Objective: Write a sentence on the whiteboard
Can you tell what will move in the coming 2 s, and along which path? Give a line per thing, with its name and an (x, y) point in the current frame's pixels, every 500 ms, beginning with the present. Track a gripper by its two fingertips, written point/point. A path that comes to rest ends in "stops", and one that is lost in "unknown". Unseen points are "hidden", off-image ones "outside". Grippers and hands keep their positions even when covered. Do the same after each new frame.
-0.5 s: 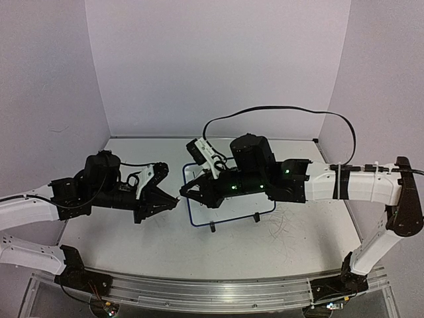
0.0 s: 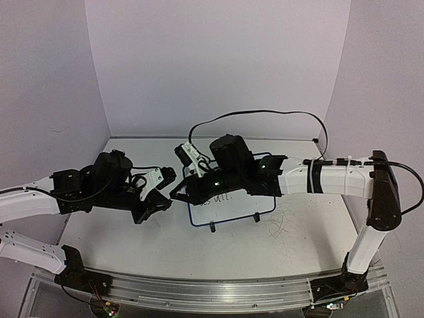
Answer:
white marker pen: hidden hidden (162, 181) (142, 190) (144, 211)
left gripper: (172, 201)/(169, 207) (167, 209)/(165, 213) (159, 195)/(156, 201) (144, 200)/(140, 201) (146, 211)/(141, 211)
right gripper: (170, 196)/(172, 192) (167, 204)/(168, 200) (196, 180)/(196, 176) (263, 140)/(264, 135) (283, 137)/(285, 133)

